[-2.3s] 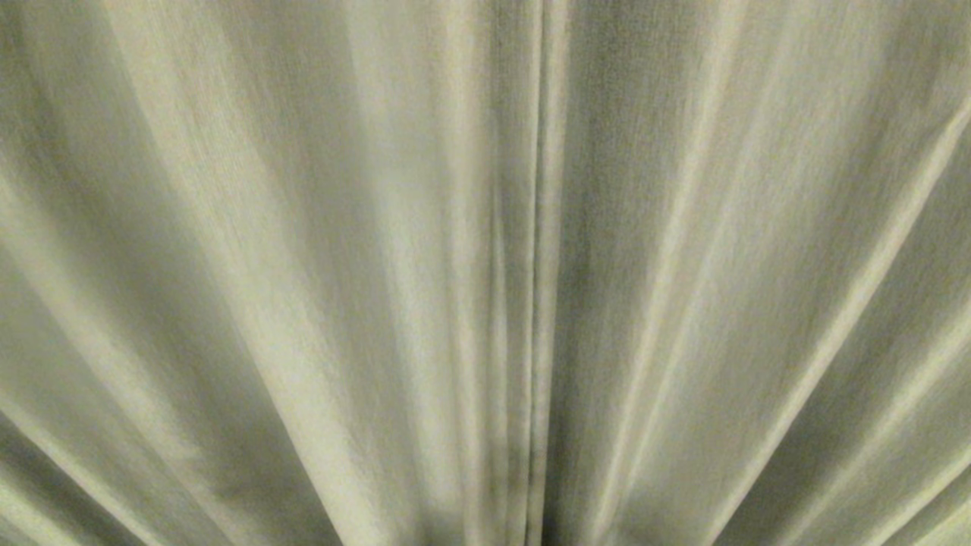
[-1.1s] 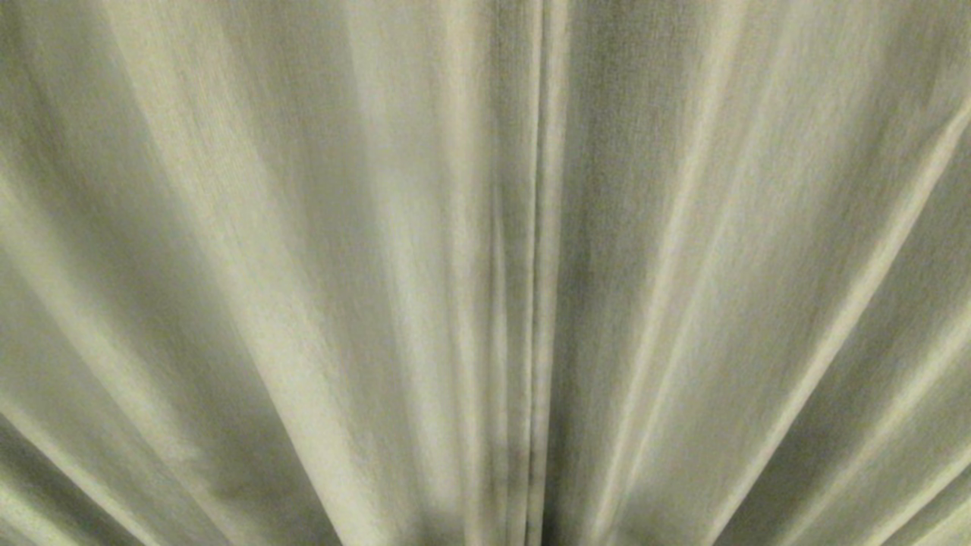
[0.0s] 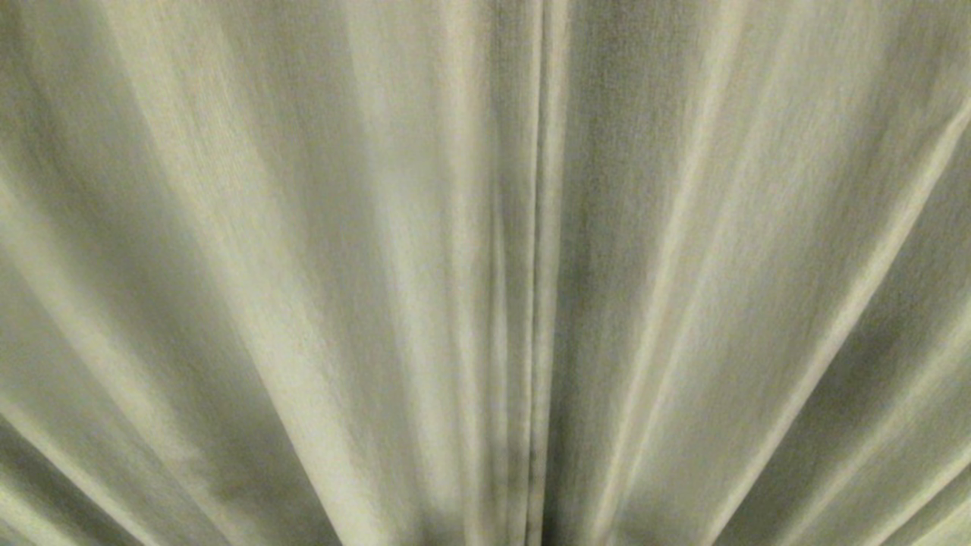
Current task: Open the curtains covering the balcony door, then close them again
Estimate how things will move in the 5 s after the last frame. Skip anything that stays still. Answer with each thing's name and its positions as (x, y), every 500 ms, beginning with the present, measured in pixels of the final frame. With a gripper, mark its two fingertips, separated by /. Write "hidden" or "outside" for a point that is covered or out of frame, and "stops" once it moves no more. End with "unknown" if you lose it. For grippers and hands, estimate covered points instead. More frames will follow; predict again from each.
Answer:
right gripper: outside outside outside (896, 137)/(907, 124) (844, 108)/(855, 99) (811, 90)/(820, 82) (818, 88)/(827, 80) (841, 78)/(850, 71) (897, 49)/(906, 41) (951, 21)/(959, 14) outside

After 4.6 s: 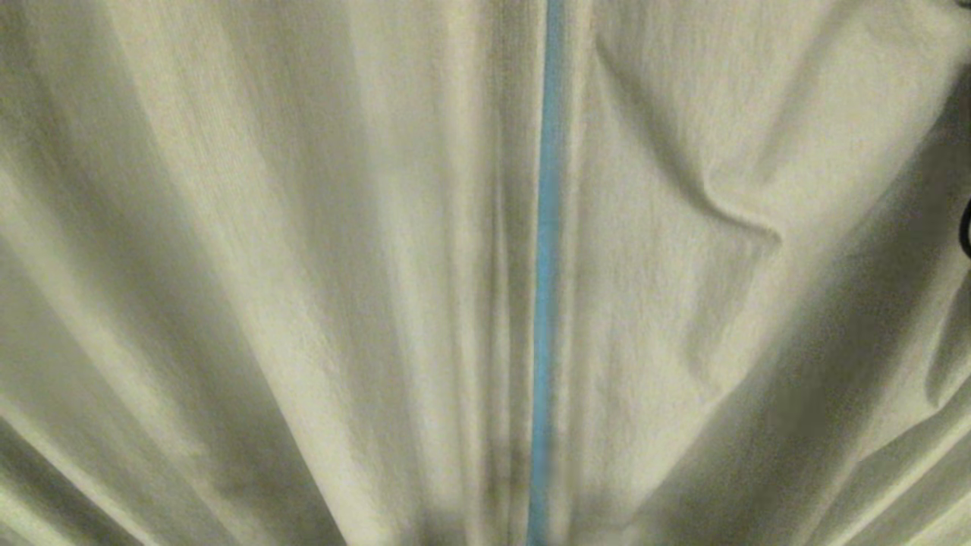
brown heavy curtain: (267, 273) (270, 273) (270, 273) (270, 273) (269, 273) (269, 273) (268, 273) (254, 275) (215, 284) (163, 301) (120, 337)
brown heavy curtain: (754, 273) (757, 273) (757, 273) (763, 273) (774, 274) (783, 275) (790, 277) (795, 280) (805, 287) (814, 294) (817, 301)

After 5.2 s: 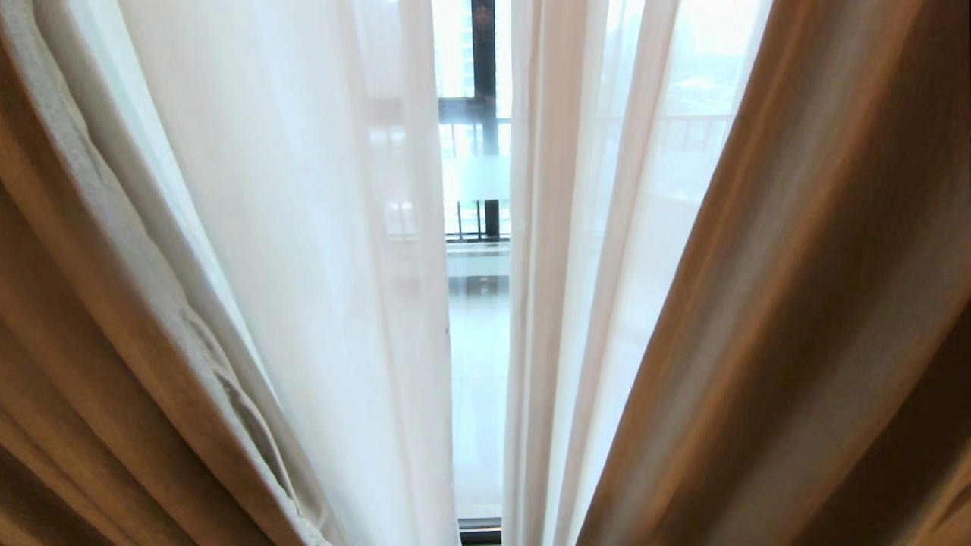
brown heavy curtain: (105, 355) (89, 403) (77, 439) (67, 467) (67, 475) (58, 489) (49, 506) (40, 507) (36, 505) (37, 503) (47, 494)
brown heavy curtain: (818, 303) (839, 324) (863, 362) (887, 414) (907, 470) (930, 500) (924, 500) stops
white sheer curtain: (232, 270) (243, 270) (253, 270) (260, 270) (253, 270) (246, 270) stops

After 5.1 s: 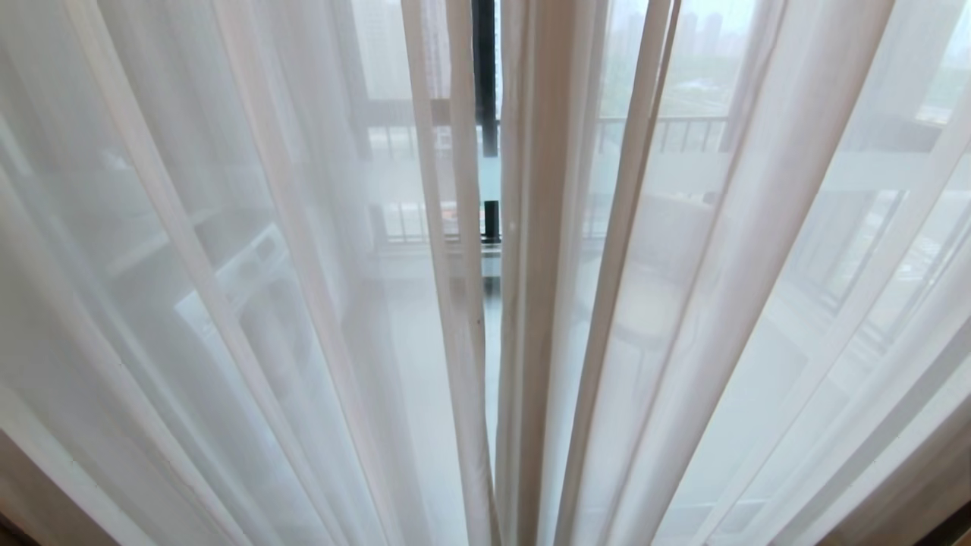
brown heavy curtain: (49, 493) (40, 504) (31, 516) stops
brown heavy curtain: (922, 496) (932, 507) (942, 519) (951, 529) stops
left gripper: outside outside outside outside outside outside outside outside (383, 31)/(381, 17) (427, 24)/(424, 10) (469, 7)/(463, 1)

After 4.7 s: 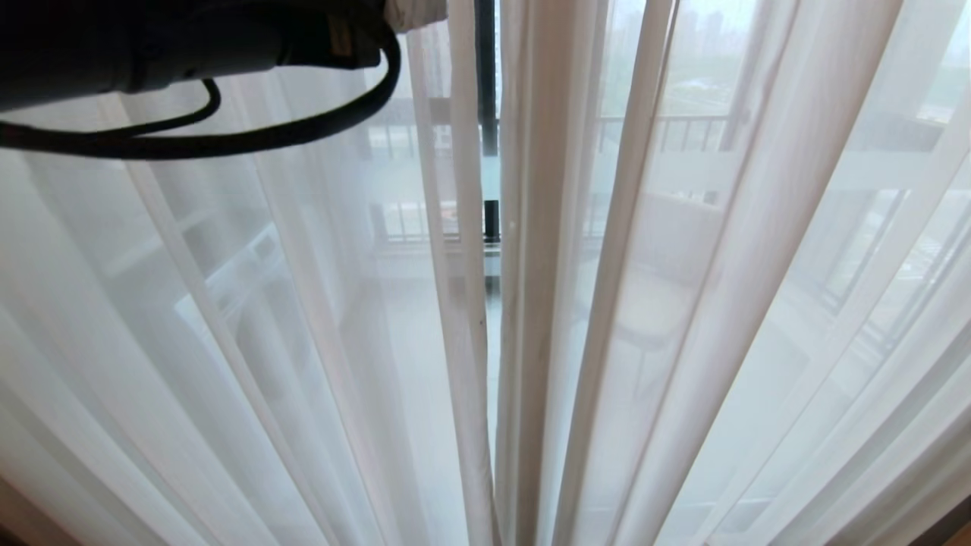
white sheer curtain: (246, 270) (246, 270) (246, 270) (246, 270) (245, 270) (239, 272) (228, 277) (212, 284) (191, 290) (165, 300) (146, 300)
left gripper: (445, 12)/(442, 3) (480, 6)/(473, 1) (490, 21)/(484, 11) (495, 19)/(488, 11) (492, 22)/(484, 14) (465, 23)/(458, 15) (433, 12)/(425, 5) (370, 7)/(362, 1) (270, 5)/(261, 0) (160, 9)/(150, 3) (104, 15)/(95, 7)

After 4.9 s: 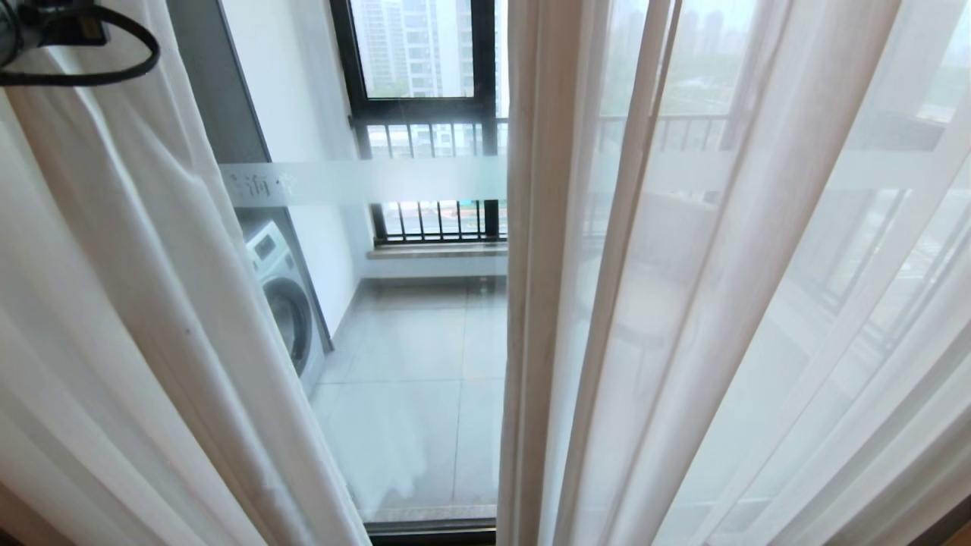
brown heavy curtain: (27, 522) (27, 522) (27, 522) (29, 520) (35, 514) (43, 508) (46, 506) (51, 502) (58, 496) (64, 491) (65, 490)
white sheer curtain: (146, 300) (146, 298) (148, 298) (155, 298) (165, 299) (155, 303) (143, 301) (134, 299) stops
white sheer curtain: (736, 270) (736, 270) (736, 270) (745, 273) (775, 282) (812, 293) (842, 313) (872, 332) (885, 408) (891, 451) (891, 451)
left gripper: (103, 14)/(94, 6) (107, 24)/(98, 15) (108, 32)/(99, 23) (109, 36)/(100, 27) (105, 36)/(96, 27) (58, 42)/(49, 33) outside outside outside outside outside

